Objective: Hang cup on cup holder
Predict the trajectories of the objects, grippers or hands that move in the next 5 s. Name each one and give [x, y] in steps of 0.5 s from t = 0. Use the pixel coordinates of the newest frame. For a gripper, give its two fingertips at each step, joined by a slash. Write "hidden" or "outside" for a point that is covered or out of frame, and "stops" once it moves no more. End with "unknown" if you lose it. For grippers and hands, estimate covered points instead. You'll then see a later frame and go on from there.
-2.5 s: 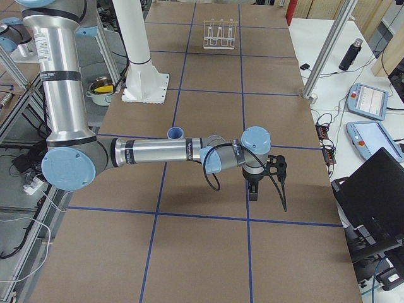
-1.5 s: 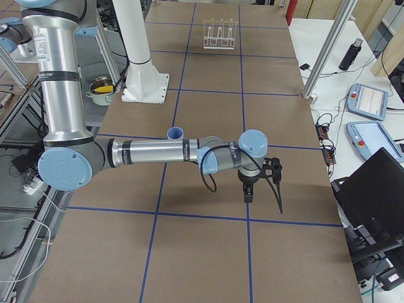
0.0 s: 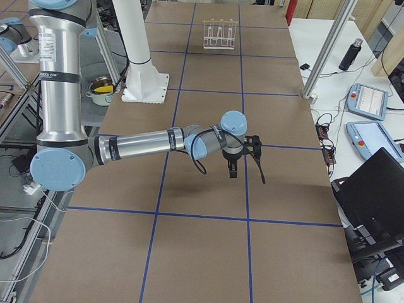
robot's left gripper: outside outside outside outside outside outside outside outside outside [238, 1]/[238, 2] [244, 2]/[244, 2]
robot's right gripper: [232, 158]/[233, 176] [204, 139]/[205, 157] [191, 133]/[191, 150] [179, 134]/[181, 150] [172, 134]/[175, 149] [173, 136]/[176, 149] [175, 140]/[176, 145] [178, 132]/[178, 133] [191, 119]/[191, 120] [211, 91]/[211, 92] [210, 72]/[210, 73]

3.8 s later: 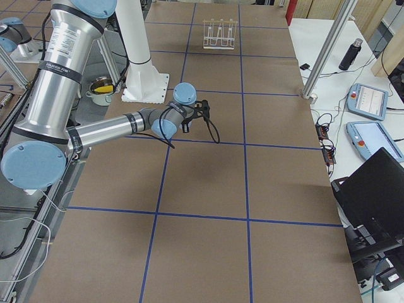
light blue cup: hidden hidden hidden [211, 56] [209, 46] [208, 37] [207, 27] [206, 19] [205, 16] [204, 13] [204, 12]
robot's left gripper: outside outside/[234, 1] [243, 2]/[242, 2] [244, 5]/[244, 4] [241, 17]/[239, 14] [233, 23]/[235, 15] [227, 26]/[230, 16] [221, 21]/[225, 8] [216, 18]/[222, 3] [212, 17]/[218, 1] [208, 17]/[214, 1]
robot's right gripper: [185, 124]/[185, 125] [206, 100]/[207, 101] [212, 77]/[212, 78] [209, 65]/[209, 66] [208, 57]/[208, 58] [205, 43]/[205, 44] [202, 34]/[202, 35] [203, 26]/[203, 27] [200, 22]/[200, 22] stops

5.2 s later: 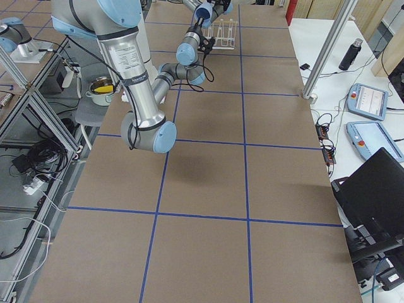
light blue cup: [205, 11] [205, 10] [206, 9] [208, 10] [211, 11] [220, 8] [234, 2] [240, 1] [242, 2] [243, 5] [238, 11]
robot's left gripper: [207, 17]/[213, 2] [205, 16]/[210, 1] [204, 15]/[209, 1] [204, 14]/[208, 1] [204, 13]/[209, 1] [219, 11]/outside outside outside outside outside/[240, 1] [228, 7]/[230, 11]
robot's right gripper: [202, 20]/[201, 21] [203, 20]/[203, 21] [203, 18]/[203, 18] [204, 16]/[202, 21] [207, 14]/[201, 29] [213, 34]/[210, 51] [226, 67]/[226, 85] [235, 98]/[238, 115] [243, 116]/[248, 132] [247, 129]/[254, 144] [248, 130]/[255, 145]

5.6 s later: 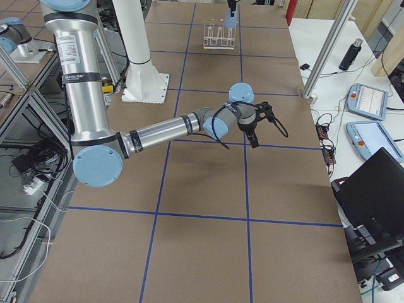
light blue cup: [231, 18] [232, 20] [233, 22] [233, 24] [232, 26] [231, 29] [229, 34] stops
robot's left gripper: [229, 12]/[231, 16] [231, 13]/[233, 18] [232, 14]/[234, 19] [232, 17]/[234, 22] [231, 21]/[232, 26] [230, 22]/[232, 28] [230, 20]/[232, 27] [233, 10]/[233, 17] outside/[237, 2] outside outside
robot's right gripper: [247, 130]/[254, 146] [247, 130]/[254, 146] [247, 130]/[254, 146] [247, 130]/[254, 146] [247, 129]/[253, 145] [247, 129]/[253, 145] [245, 127]/[252, 143] [247, 127]/[252, 144] [247, 141]/[253, 159] [243, 149]/[249, 167] [242, 150]/[247, 169]

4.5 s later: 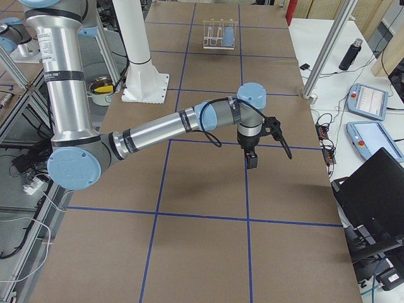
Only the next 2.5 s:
robot's right gripper: [243, 149]/[249, 167] [242, 150]/[247, 169] stops

